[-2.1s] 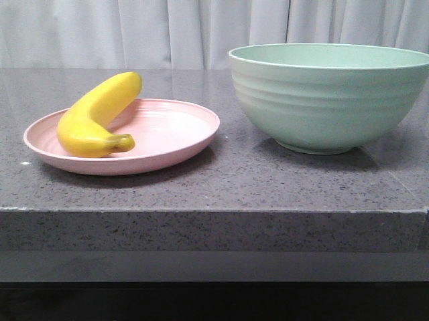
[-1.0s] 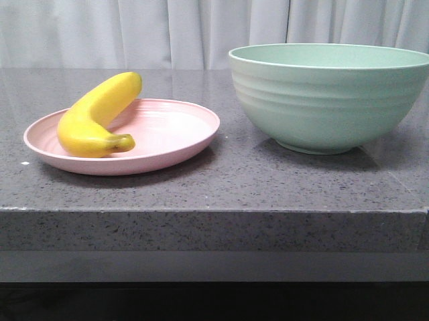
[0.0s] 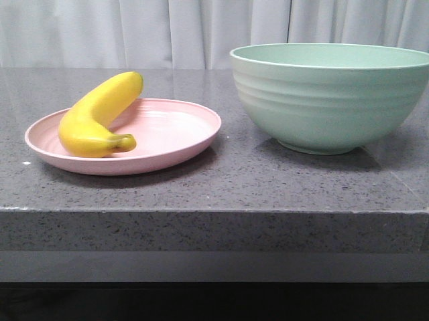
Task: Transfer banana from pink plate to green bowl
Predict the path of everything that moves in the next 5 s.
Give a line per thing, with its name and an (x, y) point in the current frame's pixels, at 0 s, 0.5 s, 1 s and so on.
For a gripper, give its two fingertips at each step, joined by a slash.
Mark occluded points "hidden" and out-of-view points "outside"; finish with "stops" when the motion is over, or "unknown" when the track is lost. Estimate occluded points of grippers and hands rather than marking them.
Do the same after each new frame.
yellow banana: (98, 115) (98, 115) (98, 115) (98, 115) (98, 115) (100, 114) (109, 109) (136, 72) (189, 1) (240, 2) (240, 2)
left black gripper: outside outside outside outside (58, 118)/(136, 122) (58, 130)/(138, 136) (69, 116)/(134, 123) (75, 107)/(131, 116) outside outside outside

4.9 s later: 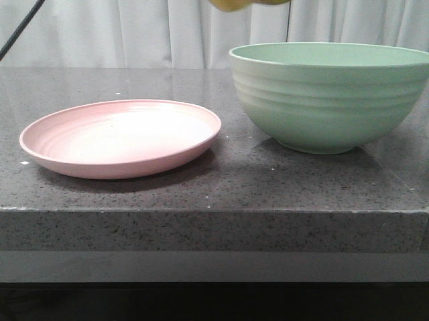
yellow banana: (240, 3) (252, 3) (303, 18) (305, 52) (301, 70) stops
right black gripper: outside outside outside (290, 16)/(322, 17) (284, 24)/(315, 31) outside outside outside outside outside outside

